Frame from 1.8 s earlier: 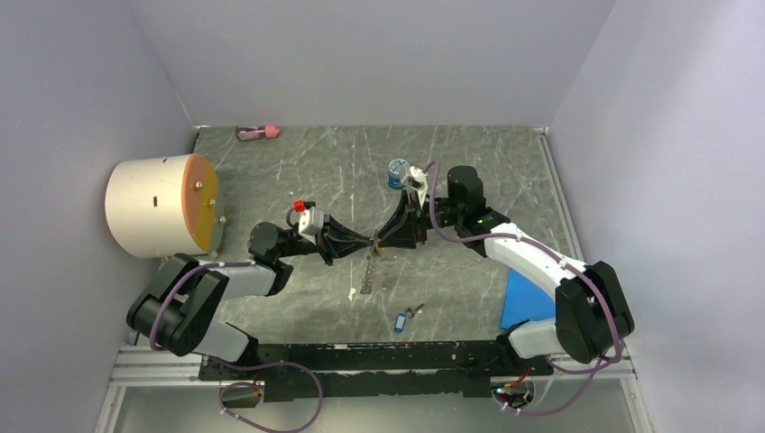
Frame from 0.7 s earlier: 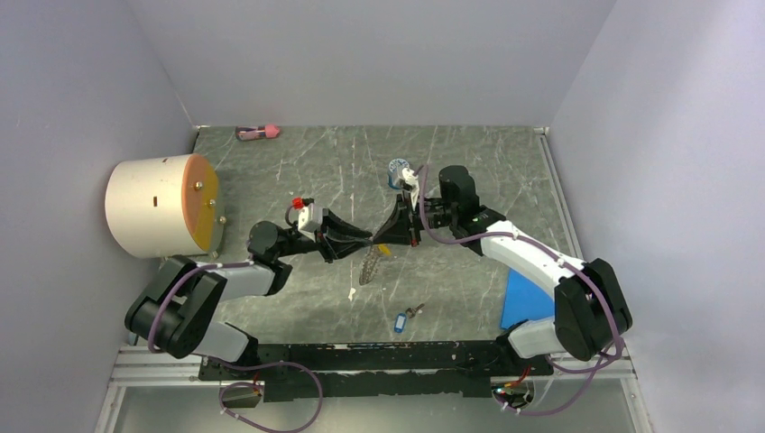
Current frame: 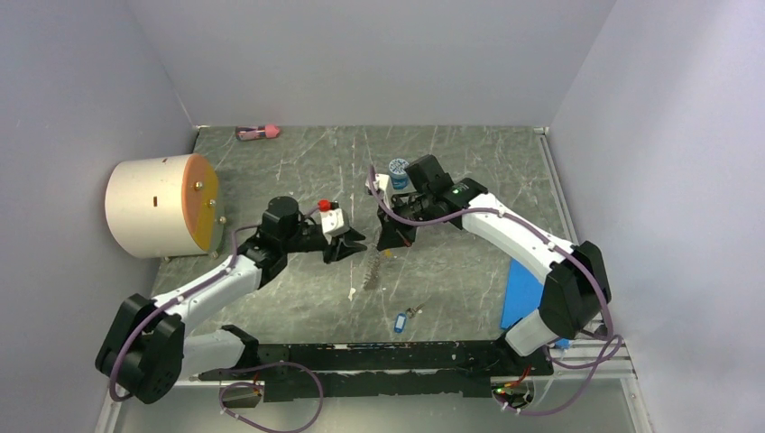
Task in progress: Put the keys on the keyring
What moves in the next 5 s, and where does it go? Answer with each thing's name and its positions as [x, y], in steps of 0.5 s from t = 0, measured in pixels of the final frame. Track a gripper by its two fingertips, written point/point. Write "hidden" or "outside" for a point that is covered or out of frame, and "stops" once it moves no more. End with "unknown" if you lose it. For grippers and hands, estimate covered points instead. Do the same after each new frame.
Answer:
key with yellow tag: [386, 252] [396, 264] [392, 266] stops
robot's left gripper: [366, 239]/[367, 247] [375, 250]/[376, 260] [378, 250]/[379, 260] [374, 252]/[375, 262] [364, 241]/[366, 251] [377, 251]/[376, 262] [373, 252]/[373, 263] [375, 250]/[375, 259] [378, 257]/[378, 258] stops
robot's right gripper: [378, 247]/[378, 247] [385, 255]/[385, 254] [382, 257]/[382, 257] stops

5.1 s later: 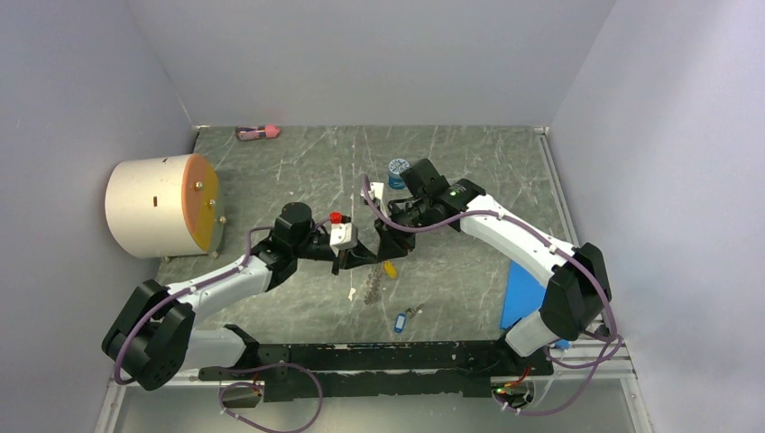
large metal keyring disc: [375, 278] [375, 265] [368, 253] [366, 254] [369, 256] [368, 257] [370, 261] [371, 266] [371, 273] [374, 276] [376, 277]
key with yellow tag: [390, 269] [387, 254] [379, 243] [380, 248] [381, 248] [378, 244] [378, 247] [381, 251] [385, 259] stops
robot's left gripper: [379, 260]/[379, 260] [378, 250]/[378, 250] [367, 236]/[367, 236] [367, 239]/[367, 239] [367, 237]/[367, 237] [366, 237]/[366, 237] [365, 231]/[366, 237] [363, 227]/[365, 235] [368, 249]/[369, 256] [374, 250]/[374, 259] [377, 256]/[377, 260]
robot's right gripper: [378, 259]/[379, 253] [386, 244]/[394, 224] [388, 238]/[397, 214] [373, 241]/[374, 224] [367, 242]/[367, 234] [366, 237]/[366, 236] [368, 239]/[368, 239] [369, 243]/[369, 243] [379, 251]/[379, 251] stops

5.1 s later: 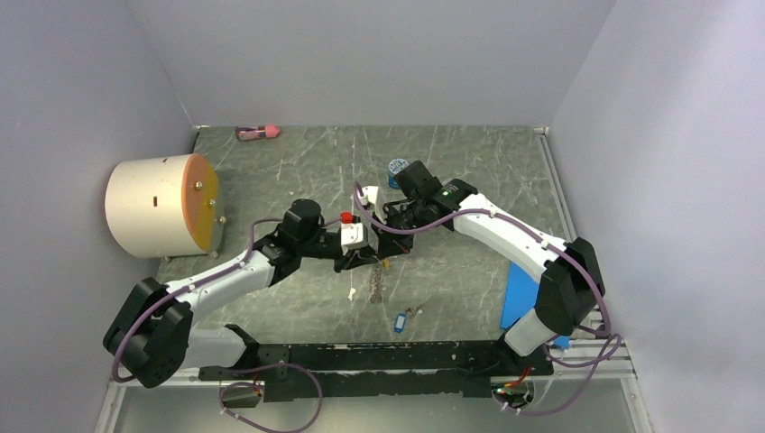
large metal keyring disc: [377, 278] [380, 277] [378, 272] [375, 255] stops
key with yellow tag: [386, 263] [387, 264] [387, 258] [382, 243] [377, 237] [378, 240] [378, 242] stops
robot's left gripper: [378, 255]/[378, 260] [378, 257]/[378, 257] [379, 256]/[379, 256] [372, 241]/[372, 241] stops
robot's right gripper: [378, 257]/[378, 256] [378, 259]/[379, 255] [383, 241]/[394, 222] [388, 231]/[402, 212] [382, 223]/[388, 213] [373, 230]/[375, 224] [373, 232]/[373, 231] [375, 234]/[375, 234] [376, 238]/[376, 238] [377, 242]/[379, 231] [381, 236]/[384, 223]

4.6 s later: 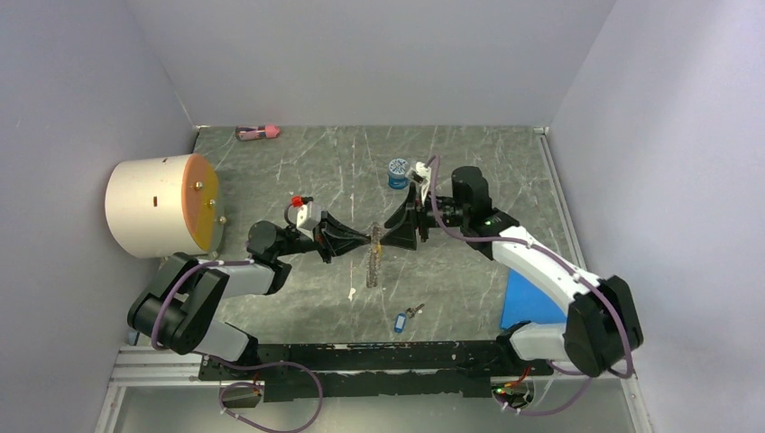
large metal keyring disc: [374, 255] [372, 253] [369, 250] [367, 242] [368, 247] [371, 254] [372, 259] [374, 255] [374, 256] [374, 264] [380, 269]
robot's left gripper: [370, 239]/[370, 239] [370, 239]/[370, 239] [370, 239]/[370, 239] [369, 238]/[369, 238] [370, 237]/[370, 237] [370, 237]/[370, 237] [370, 237]/[370, 237] [370, 237]/[370, 237] [370, 235]/[370, 240] [365, 227]/[366, 237] [373, 250]/[373, 259]
robot's right gripper: [380, 240]/[384, 225] [379, 236]/[380, 227] [371, 241]/[372, 234] [370, 235]/[370, 234] [371, 240]/[371, 230] [369, 237]/[369, 232] [369, 241]/[368, 233] [369, 237]/[368, 233] [370, 234]/[370, 234] [372, 241]/[372, 240] [378, 250]/[378, 249]

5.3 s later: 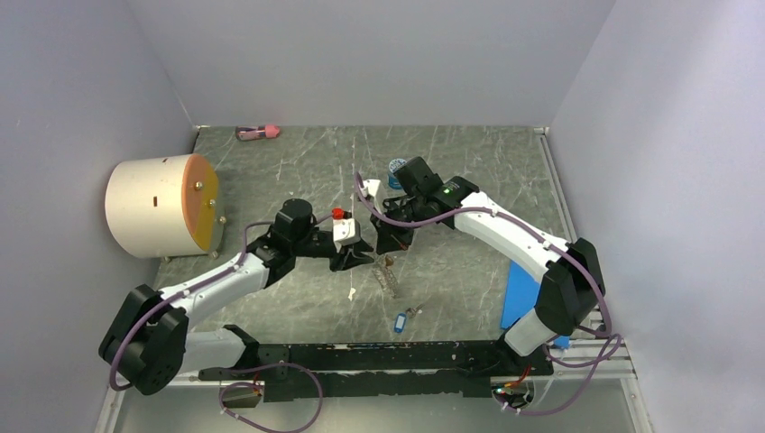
large metal keyring disc: [384, 274] [381, 273] [379, 272] [380, 262] [377, 245] [378, 243] [378, 244] [397, 258] [398, 260] [387, 264] [386, 267]
key with yellow tag: [388, 261] [386, 261] [386, 262] [388, 256] [381, 242] [383, 239] [384, 240] [399, 238] [381, 258] [368, 271] [368, 272]
robot's left gripper: [373, 251]/[374, 260] [378, 254]/[378, 257] [378, 256]/[378, 256] [382, 252]/[382, 252] [375, 236]/[375, 236] [375, 234]/[375, 234] [377, 238]/[377, 238] [396, 235]/[396, 235] [373, 263]/[373, 263] [358, 257]/[365, 266] [326, 239]/[353, 249]
robot's right gripper: [378, 252]/[378, 251] [376, 251]/[376, 251] [375, 254]/[376, 250] [384, 245]/[389, 233] [385, 246]/[386, 241] [386, 247]/[389, 241] [398, 243]/[416, 220] [407, 231]/[434, 215] [404, 234]/[430, 222] [401, 237]/[426, 228] [406, 240]/[432, 236]

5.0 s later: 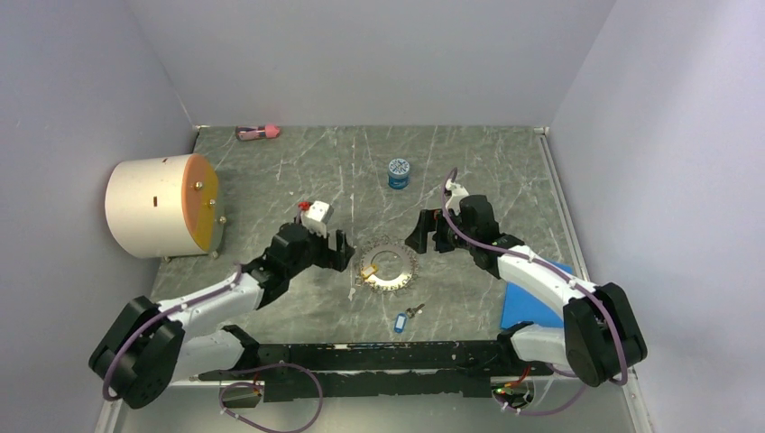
robot's left gripper: [326, 239]/[353, 248] [308, 245]/[335, 237] [303, 245]/[328, 237] [337, 255]/[352, 250] [346, 247]/[359, 244] [350, 263]/[361, 261] [352, 264]/[363, 263] [351, 264]/[361, 263] [354, 253]/[359, 252] [351, 259]/[355, 257] [361, 259]/[362, 258]
robot's right gripper: [406, 240]/[432, 236] [405, 251]/[428, 248] [395, 254]/[416, 248] [389, 252]/[410, 245] [386, 252]/[402, 248] [381, 259]/[396, 256] [379, 264]/[393, 259] stops

